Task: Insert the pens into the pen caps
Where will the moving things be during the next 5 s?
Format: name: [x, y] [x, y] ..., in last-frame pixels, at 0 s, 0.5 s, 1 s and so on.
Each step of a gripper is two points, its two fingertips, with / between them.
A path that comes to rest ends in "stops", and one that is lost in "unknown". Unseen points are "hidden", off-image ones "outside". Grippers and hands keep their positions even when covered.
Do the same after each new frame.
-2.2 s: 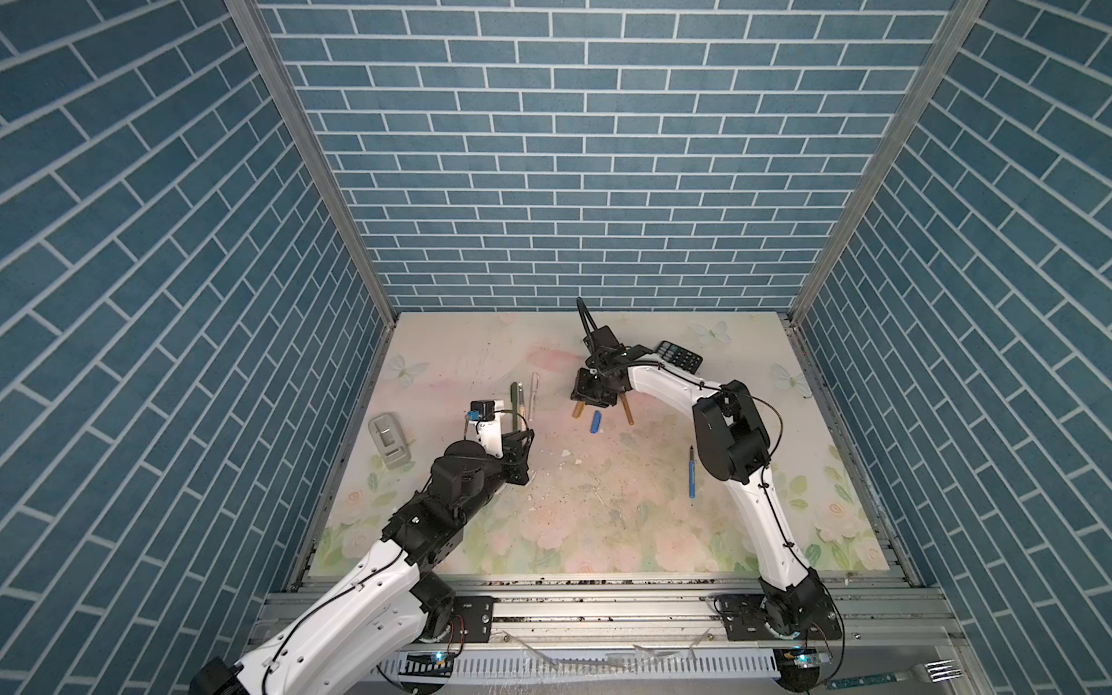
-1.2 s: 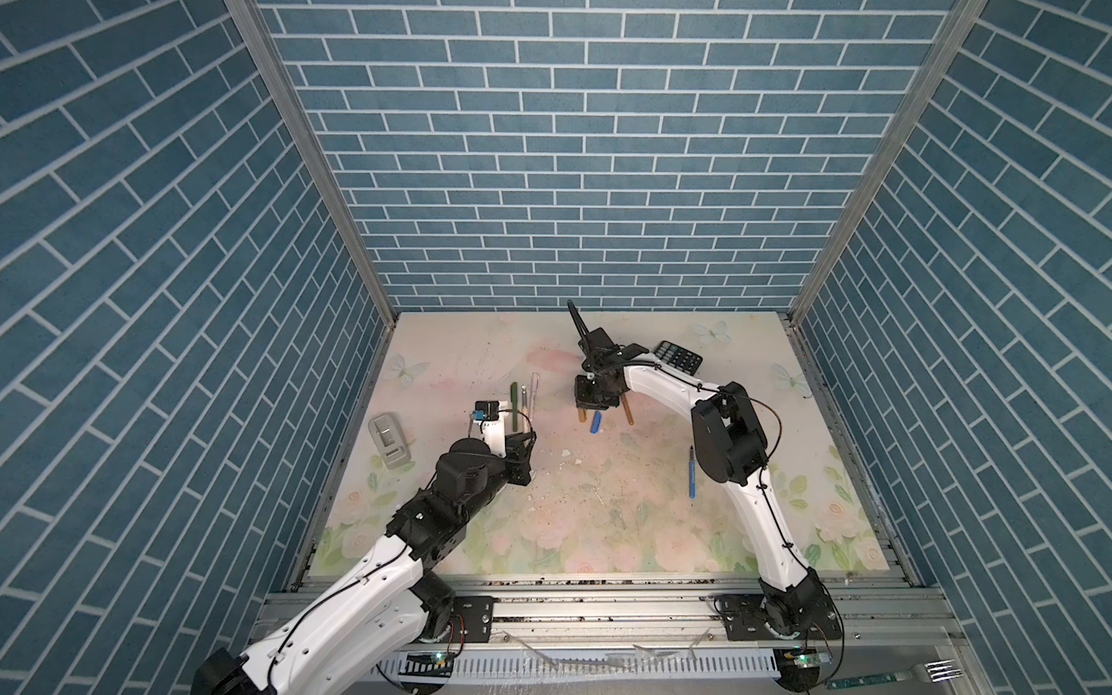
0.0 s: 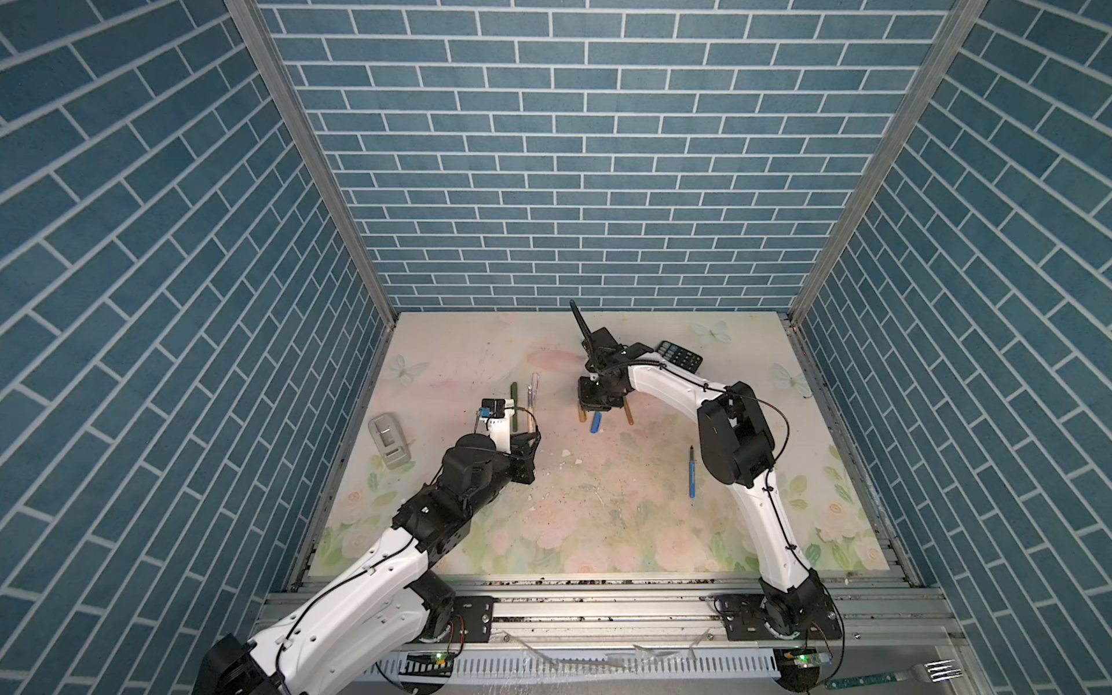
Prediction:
orange pen cap: [582, 412] [577, 413] [575, 416] [577, 417] hidden hidden hidden [578, 354] [575, 344] stops
tan pen: [530, 417] [530, 417] [520, 415] [504, 414] [497, 417] [498, 418] [508, 415] [534, 401] [550, 396] [562, 393] [563, 392]
robot's left gripper: [536, 435]/[540, 435] [536, 435]/[540, 435] [534, 434]/[538, 434] [506, 435]/[510, 434] [507, 438]/[511, 438] [508, 439]/[512, 438] [514, 439]/[518, 439] [544, 424]/[548, 425] [564, 418]/[567, 420] stops
robot's right gripper: [581, 408]/[586, 408] [582, 411]/[586, 412] [576, 410]/[580, 409] [566, 411]/[573, 407] [570, 420]/[577, 416] [572, 417]/[577, 414] [575, 409]/[578, 408] [573, 364]/[576, 363] [576, 339]/[578, 339] [567, 346]/[568, 345] [567, 345]/[568, 345]

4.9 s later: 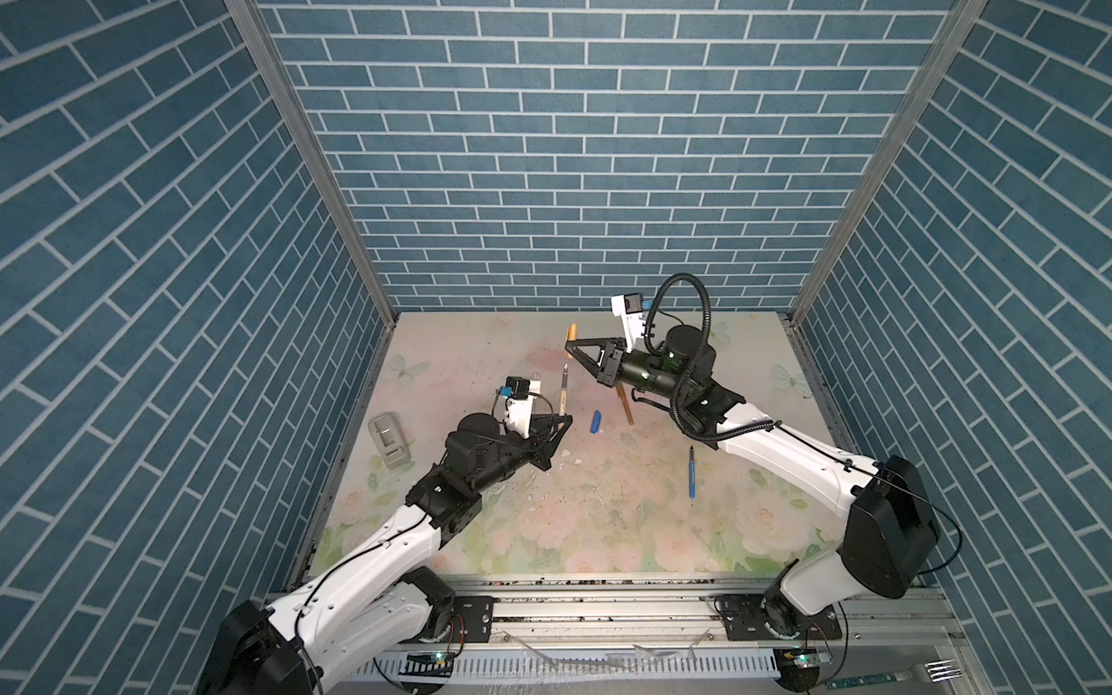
tan pen: [563, 393] [565, 391] [565, 391] [563, 391] [563, 387] [566, 381] [563, 380] [561, 372] [561, 360] [567, 361] [569, 365]
robot's left gripper: [568, 418]/[572, 419] [569, 416]/[573, 418] [570, 415]/[573, 416] [567, 414]/[570, 415] [567, 410]/[571, 411] [572, 404]/[576, 405] [570, 404]/[574, 406] [568, 390]/[571, 391] stops
robot's right gripper: [567, 345]/[569, 345] [565, 347]/[567, 347] [563, 349]/[565, 349] [561, 353]/[563, 353] [561, 356]/[562, 356] [565, 350]/[567, 350] [560, 357]/[562, 356] [558, 366]/[561, 365] [564, 375]/[570, 373] [598, 330]/[603, 329] [586, 318]/[594, 318]

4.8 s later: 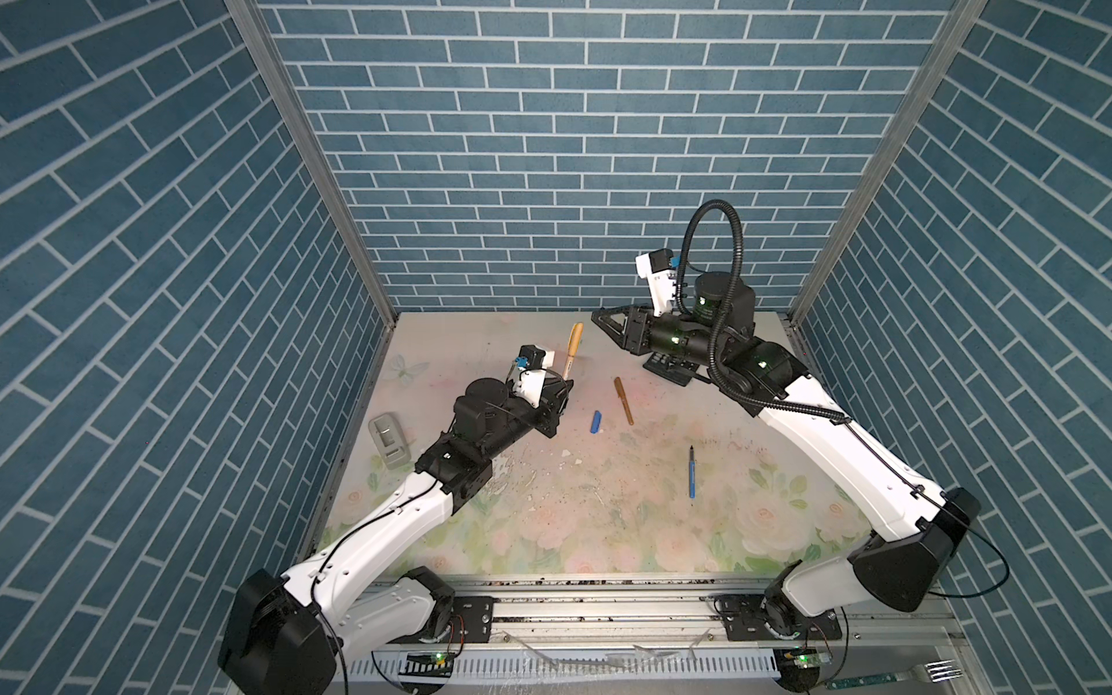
robot's left gripper: [569, 380]/[572, 382] [568, 385]/[572, 387] [569, 385]/[572, 388] [566, 383]/[570, 385] [567, 374]/[571, 376] [570, 372]/[574, 374] [570, 365]/[574, 367] [560, 359]/[564, 361] [565, 373]/[569, 373] [561, 416]/[565, 415] [562, 423]/[565, 423]
robot's right gripper: [593, 315]/[601, 314] [581, 323]/[589, 323] [577, 326]/[581, 326] [575, 324]/[578, 324] [574, 319]/[576, 318] [577, 319]/[579, 319] [577, 315]/[580, 314] [576, 338]/[587, 335] [600, 353]/[612, 350] [645, 381]/[658, 381] [661, 392]/[675, 394]

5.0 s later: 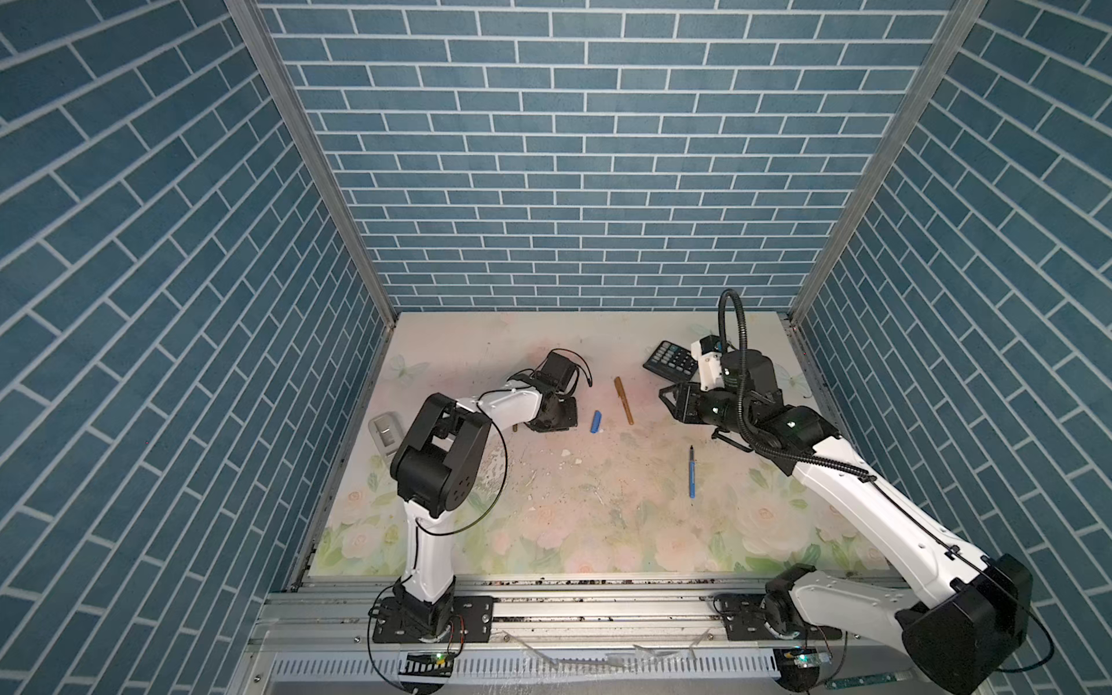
blue pen: [692, 473] [692, 473] [692, 473] [692, 473] [692, 473] [692, 473] [693, 473] [686, 449] [648, 407] [628, 393] [619, 393]
robot's left gripper: [562, 423]/[565, 423] [561, 423]/[571, 422] [559, 406]/[573, 406] [543, 384]/[568, 386] [512, 410]/[549, 405] [536, 433]/[565, 425] [544, 433]/[571, 425] [544, 429]/[570, 421] [566, 414]/[587, 413] [596, 420]/[613, 423] [613, 415]/[623, 417]
robot's right gripper: [661, 392]/[675, 394] [663, 395]/[677, 397] [666, 394]/[680, 396] [683, 404]/[707, 408] [692, 442]/[696, 442] [689, 465]/[698, 467] [691, 469]/[696, 470] [686, 448]/[689, 449] [644, 401]/[648, 401] [625, 387]/[628, 387] [613, 393]/[616, 393]

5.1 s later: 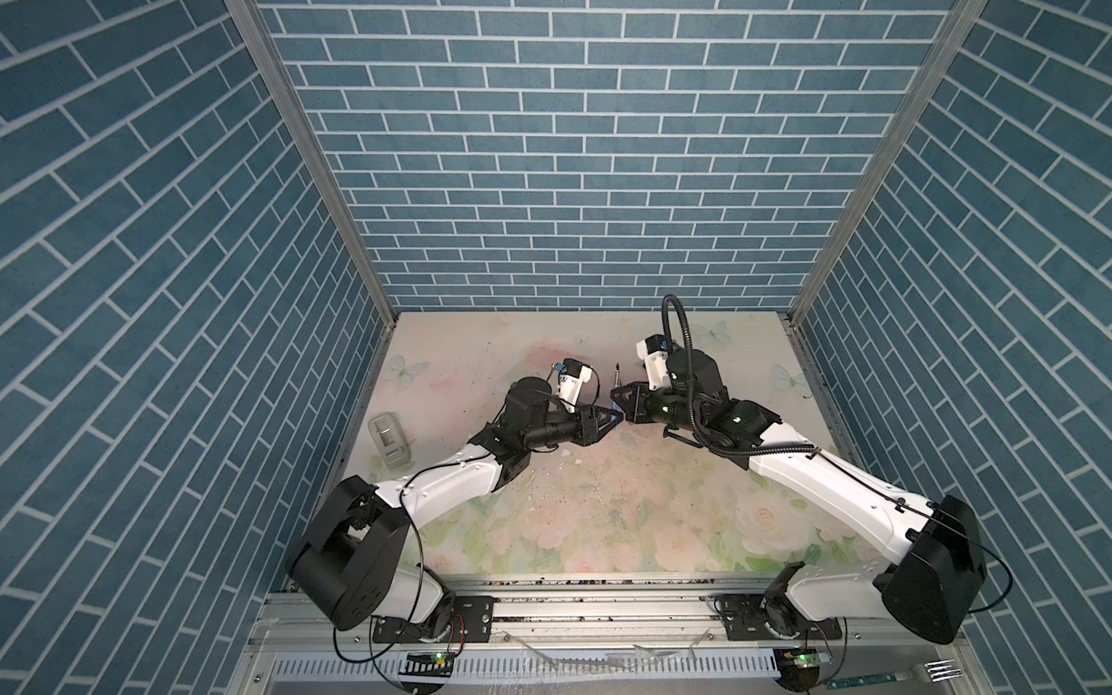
blue pen: [617, 394] [610, 394] [554, 396] [527, 410] [521, 417] stops
robot's left gripper: [614, 415]/[623, 417] [615, 412]/[617, 412] [561, 415]/[564, 415] [534, 432]/[538, 433] stops
robot's right gripper: [612, 394]/[615, 394] [605, 392]/[613, 393] [610, 385]/[611, 385] [591, 414]/[597, 415] [593, 423]/[600, 423] [591, 422]/[599, 422] [582, 420]/[590, 420] [583, 421]/[588, 421] [582, 415]/[586, 415] stops

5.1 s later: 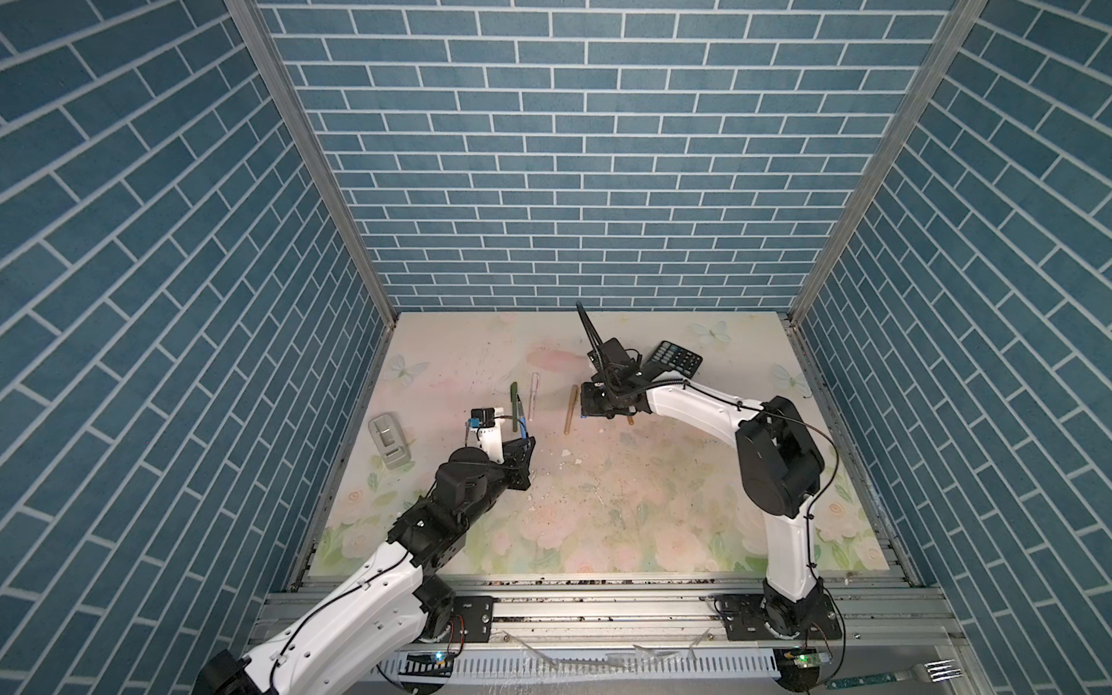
blue pen: [523, 419] [528, 419] [530, 420] [533, 422] [532, 421] [533, 420] [545, 415] [582, 407] [599, 401] stops
blue pen cap: [587, 401] [587, 394] [606, 438] [619, 459] [619, 456] [617, 448] [613, 411] [616, 353] [610, 356] stops
robot's left gripper: [530, 440]/[534, 440] [536, 439]/[539, 439] [538, 441]/[542, 441] [540, 441]/[543, 441] [540, 441]/[543, 441] [539, 439]/[543, 440] [548, 437]/[551, 437] [590, 425]/[594, 427] [600, 422]/[604, 424] stops
robot's right gripper: [583, 406]/[585, 406] [587, 396]/[588, 396] [608, 436]/[609, 436] [616, 456]/[619, 456] [612, 454]/[617, 453] [613, 453]/[618, 452] [605, 407]/[609, 406] [610, 350]/[613, 349] [606, 356]/[609, 356] [605, 359]/[608, 359] [600, 366]/[603, 365]

